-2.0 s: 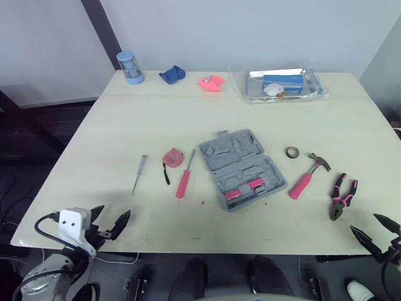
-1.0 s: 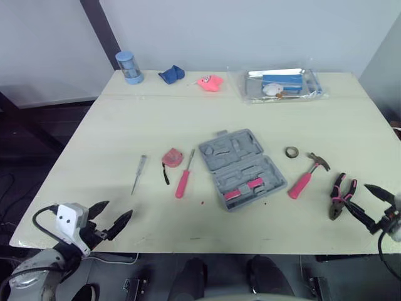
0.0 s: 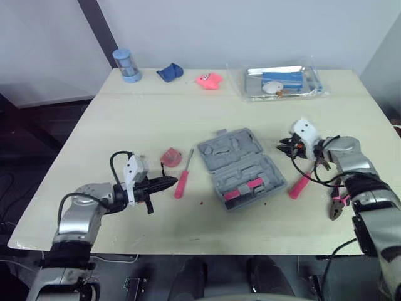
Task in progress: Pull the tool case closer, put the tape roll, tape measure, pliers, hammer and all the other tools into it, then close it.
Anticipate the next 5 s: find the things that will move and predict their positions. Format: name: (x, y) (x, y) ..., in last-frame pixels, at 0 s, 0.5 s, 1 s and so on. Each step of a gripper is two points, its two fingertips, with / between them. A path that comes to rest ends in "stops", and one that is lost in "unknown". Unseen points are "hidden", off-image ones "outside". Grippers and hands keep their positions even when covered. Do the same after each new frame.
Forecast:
grey tool case: (241, 169) (235, 169) (233, 169) (231, 170) (230, 172) (230, 177) (232, 191) (232, 210) (232, 221) (233, 227) (235, 226)
pink tape measure: (171, 158) (165, 159) (163, 160) (163, 161) (162, 161) (162, 162) (164, 161) (167, 159) (169, 158) stops
left gripper: (175, 179)/(178, 180) (190, 179)/(192, 180) (191, 180)/(193, 181) (192, 181)/(194, 183) (198, 180)/(200, 181) (200, 181)/(202, 182) (200, 189)/(201, 191) (199, 202)/(201, 203) (199, 212)/(200, 213) (200, 217)/(201, 218) (201, 215)/(202, 216)
right gripper: (276, 147)/(279, 141) (266, 151)/(268, 148) (257, 152)/(259, 151) (254, 154)/(255, 153) (253, 156)/(254, 155) (253, 162)/(254, 161) (256, 180)/(258, 179) (262, 202)/(263, 201) (263, 214)/(264, 212) (264, 219)/(265, 218) (266, 219)/(267, 218)

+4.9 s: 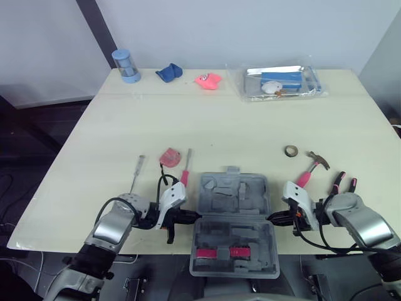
left gripper: (201, 215)/(202, 216) (201, 215)/(202, 216) (199, 212)/(200, 213) (186, 196)/(188, 198) (122, 199)/(137, 208) (96, 209)/(117, 215) (97, 199)/(119, 208) (140, 181)/(156, 202) (166, 172)/(179, 200) (171, 170)/(184, 198) (169, 166)/(184, 194)
right gripper: (266, 219)/(267, 218) (267, 219)/(268, 218) (277, 220)/(279, 218) (298, 204)/(300, 203) (360, 218)/(365, 214) (377, 240)/(381, 239) (366, 225)/(386, 217) (327, 188)/(344, 171) (300, 173)/(307, 151) (291, 167)/(294, 147) (290, 169)/(291, 150)

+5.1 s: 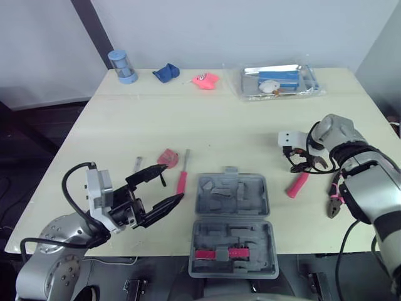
left gripper: (168, 166)/(184, 193) (168, 167)/(186, 194) (169, 167)/(187, 194) (169, 177)/(180, 208) (150, 183)/(161, 213) (138, 188)/(149, 217) (137, 189)/(149, 217) (137, 191)/(148, 219) stops
right gripper: (290, 170)/(290, 150) (287, 161)/(287, 149) (288, 158)/(288, 148) (286, 159)/(283, 149) (240, 175)/(236, 166) (211, 186)/(207, 178) (207, 189)/(202, 181) (203, 189)/(198, 180) (203, 188)/(198, 180) (204, 188)/(199, 180) (206, 190)/(195, 176)

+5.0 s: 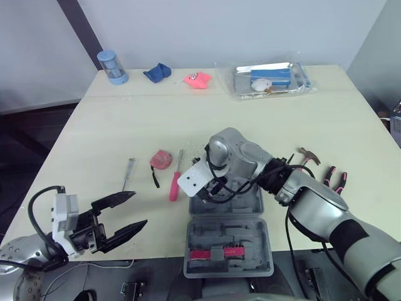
pink tape measure: (161, 160) (161, 160) (161, 160) (161, 160) (161, 160) (165, 159) (166, 159) (166, 159) (166, 159) (167, 158) (170, 157)
pink-handled screwdriver: (176, 177) (177, 177) (177, 177) (176, 177) (176, 177) (180, 176) (180, 176) (180, 176) (180, 176) (182, 176) (184, 175)
left gripper: (136, 193)/(147, 220) (135, 189)/(147, 218) (137, 187)/(147, 216) (138, 185)/(147, 214) (139, 186)/(147, 215) (127, 184)/(140, 207) (112, 193)/(128, 210) (96, 203)/(115, 217) (96, 207)/(115, 219) (114, 188)/(136, 199) (128, 168)/(153, 173)
right gripper: (206, 190)/(195, 176) (185, 187)/(182, 169) (191, 187)/(189, 175) (196, 188)/(195, 180) (197, 186)/(199, 179) (250, 169)/(253, 161) (299, 189)/(311, 181) (345, 219)/(366, 211) (353, 218)/(377, 209) (330, 201)/(349, 184) (307, 201)/(315, 172)

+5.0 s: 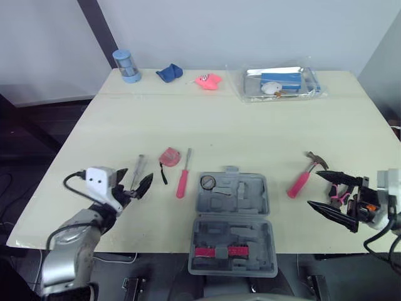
pink tape measure: (170, 157) (170, 157) (172, 156) (171, 162) (171, 162) (167, 173) (163, 183) (161, 197) (160, 211) stops
left gripper: (128, 168)/(153, 173) (148, 164)/(173, 166) (161, 166)/(164, 166) (165, 177)/(167, 178) (159, 176)/(170, 177) (159, 187)/(166, 187) (159, 197)/(162, 198) (157, 212)/(159, 212) (155, 227)/(157, 228) (151, 216)/(156, 226) (147, 205)/(155, 225)
right gripper: (307, 201)/(315, 172) (300, 197)/(307, 166) (300, 196)/(308, 166) (298, 195)/(307, 164) (296, 195)/(305, 164) (294, 200)/(301, 167) (293, 205)/(297, 170) (290, 206)/(292, 171) (287, 207)/(287, 171) (286, 207)/(285, 171) (285, 208)/(283, 171)

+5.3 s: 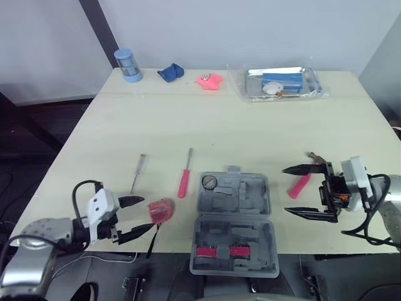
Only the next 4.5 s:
pink tape measure: (160, 211) (161, 211) (161, 211) (161, 212) (158, 206) (216, 179) (250, 172) (257, 171) (270, 181) (294, 211)
left gripper: (145, 199)/(155, 224) (152, 199)/(160, 224) (159, 199)/(165, 223) (161, 201)/(166, 224) (157, 194)/(161, 219) (217, 165)/(218, 193) (251, 159)/(251, 187) (258, 157)/(257, 186) (246, 161)/(242, 195) (219, 183)/(210, 223)
right gripper: (284, 208)/(281, 171) (283, 208)/(280, 170) (281, 207)/(279, 168) (281, 207)/(279, 169) (279, 207)/(278, 169) (266, 200)/(272, 174) (255, 182)/(261, 176) (252, 176)/(256, 175) (265, 186)/(269, 185) (289, 215)/(292, 215)

